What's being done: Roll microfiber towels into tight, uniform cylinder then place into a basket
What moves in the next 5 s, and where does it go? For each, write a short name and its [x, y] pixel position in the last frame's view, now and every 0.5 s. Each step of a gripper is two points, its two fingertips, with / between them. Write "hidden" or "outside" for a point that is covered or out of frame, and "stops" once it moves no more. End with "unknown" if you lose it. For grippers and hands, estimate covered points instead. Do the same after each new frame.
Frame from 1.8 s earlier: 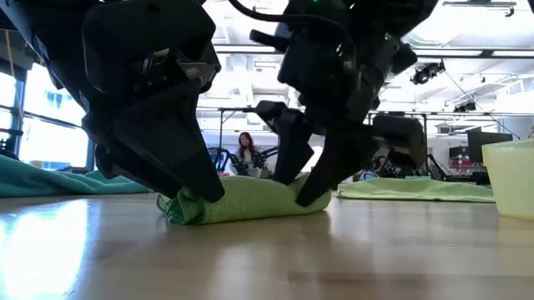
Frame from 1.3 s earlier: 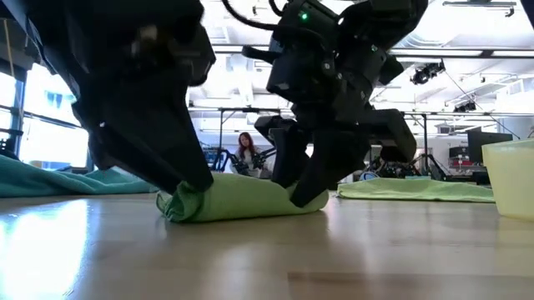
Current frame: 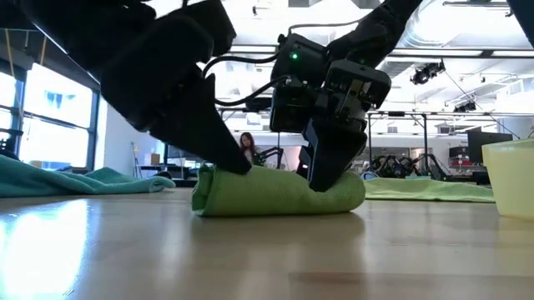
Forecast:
robot's left gripper: [241, 167]/[248, 169] [227, 217]/[237, 218] [217, 227]/[228, 227] [218, 226]/[230, 226] [222, 224]/[234, 223] [229, 210]/[238, 208] [235, 163]/[242, 155] [253, 130]/[262, 126] [269, 152]/[279, 153] [246, 209]/[258, 213] [240, 215]/[253, 217]
robot's right gripper: [320, 203]/[319, 204] [309, 187]/[303, 193] [383, 117]/[354, 128] [332, 184]/[312, 174] [345, 213]/[316, 197] [332, 215]/[311, 204] [329, 219]/[328, 219] [340, 203]/[339, 203] [330, 199]/[329, 199] [331, 189]/[323, 192] [356, 135]/[337, 138]

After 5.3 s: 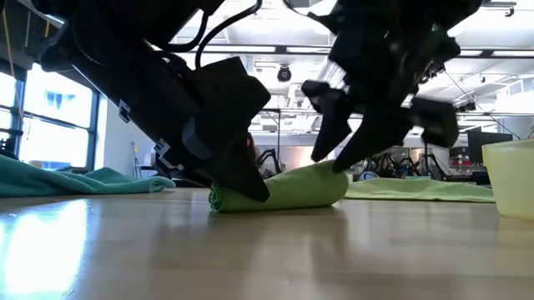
rolled green microfiber towel: [282, 190] [276, 195] [274, 190] [276, 190] [279, 190] [282, 191] [280, 191] [281, 192] [288, 192] [323, 186] [418, 120]
robot's left gripper: [240, 215]/[253, 217] [243, 204]/[256, 205] [247, 172]/[258, 170] [266, 152]/[278, 150] [268, 159]/[280, 160] [261, 196]/[273, 198] [257, 204]/[270, 207] [256, 206]/[268, 209] [255, 194]/[267, 196] [262, 163]/[272, 162] [262, 165]/[273, 166]
robot's right gripper: [333, 170]/[315, 161] [329, 215]/[304, 199] [316, 209]/[301, 200] [314, 206]/[311, 205] [320, 203]/[318, 203] [316, 188]/[309, 187] [304, 161]/[289, 156] [298, 205]/[281, 192] [304, 215]/[298, 211] [324, 197]/[324, 197] [395, 122]/[394, 122]

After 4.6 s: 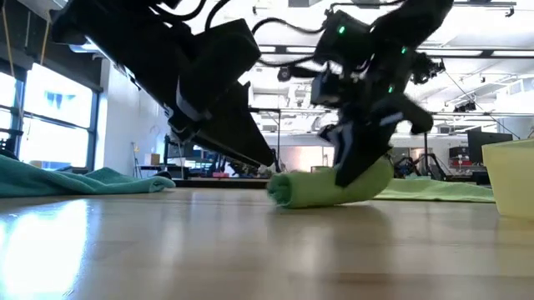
rolled green microfiber towel: [330, 185] [440, 103] [521, 62] hidden hidden hidden hidden hidden hidden hidden hidden
pale yellow basket: [512, 178] [512, 178] [512, 178] [512, 178] [512, 178] [513, 178] [524, 177] stops
robot's left gripper: [262, 163]/[272, 162] [263, 165]/[274, 166] [265, 164]/[275, 165] [265, 164]/[276, 165] [265, 164]/[276, 164] [266, 164]/[276, 164] [266, 164]/[276, 164] [268, 162]/[279, 162] [285, 146]/[298, 141] [296, 135]/[310, 128] [314, 112]/[327, 106]
robot's right gripper: [337, 185]/[336, 185] [418, 100]/[417, 101] outside outside outside outside outside outside [442, 121]/[440, 113] [392, 180]/[399, 176] [385, 196]/[391, 196]

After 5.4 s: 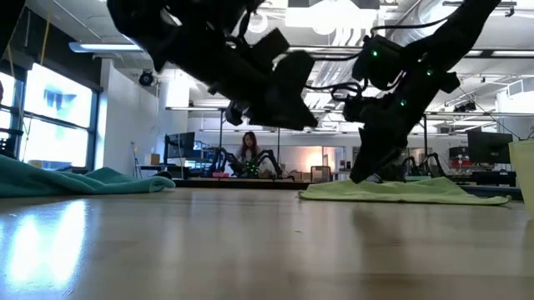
square green microfiber towel: [400, 192] [400, 192] [400, 192] [394, 192] [382, 195] [357, 196] [309, 198] [275, 198] [260, 198] [254, 197] [268, 197]
robot's left gripper: [305, 127]/[317, 125] [307, 159]/[317, 158] [310, 184]/[319, 185] [305, 205]/[314, 208] [289, 210]/[298, 212] [239, 218]/[247, 221] [200, 218]/[204, 221] [146, 197]/[147, 201] [153, 199]/[152, 200] [174, 162]/[173, 160] [172, 160]/[154, 162]
robot's right gripper: [351, 178]/[354, 181] [356, 177]/[357, 179] [356, 177]/[357, 179] [356, 177]/[357, 178] [356, 177]/[357, 178] [354, 176]/[356, 178] [340, 166]/[341, 168] [344, 145]/[337, 152] [367, 154]/[351, 156] [352, 213]/[345, 209] [379, 165]/[366, 162]

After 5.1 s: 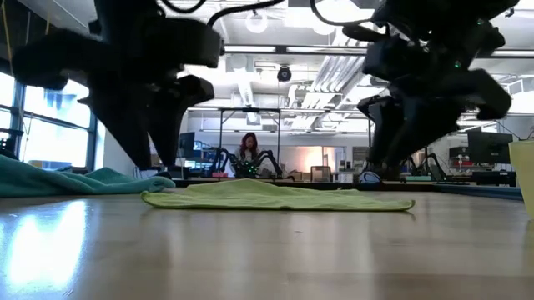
square green microfiber towel: [272, 197] [272, 197] [272, 197] [272, 197] [272, 197] [272, 197] [274, 196] [284, 192] [292, 157] [290, 130] [282, 132]
robot's left gripper: [168, 165]/[148, 169] [166, 191]/[141, 199] [162, 207]/[154, 211] [157, 210]/[156, 211] [158, 210]/[157, 211] [158, 210]/[158, 210] [158, 210]/[157, 210] [170, 189]/[169, 189] [219, 88]/[219, 88] [225, 49]/[225, 49] [222, 67]/[222, 67]
robot's right gripper: [386, 164]/[372, 162] [404, 193]/[386, 189] [415, 196]/[395, 192] [420, 197]/[397, 189] [388, 160]/[370, 156] [387, 189]/[378, 188] [399, 213]/[386, 208] [401, 202]/[400, 202] [368, 106]/[368, 106] [340, 65]/[340, 65] [339, 74]/[339, 74]

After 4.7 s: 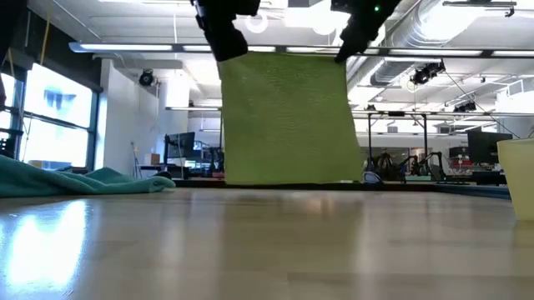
square green microfiber towel: [289, 119] [283, 144] [283, 162] [284, 173] [281, 181] [277, 181] [275, 182] [272, 184] [272, 184] [273, 186] [275, 189]
robot's left gripper: [221, 49]/[221, 49] [221, 75]/[221, 75] [200, 98]/[200, 98] [214, 112]/[214, 112] [214, 143]/[214, 143] [213, 139]/[213, 139] [212, 141]/[212, 141] [216, 143]/[216, 143] [220, 147]/[220, 147] [220, 148]/[220, 148] [216, 156]/[216, 156]
robot's right gripper: [337, 59]/[337, 59] [348, 96]/[348, 96] [392, 144]/[392, 144] [361, 142]/[361, 142] [344, 170]/[344, 170] [333, 161]/[333, 161] [326, 171]/[327, 171] [325, 171]/[325, 171] [325, 172]/[325, 172] [326, 172]/[326, 171] [329, 166]/[333, 161]

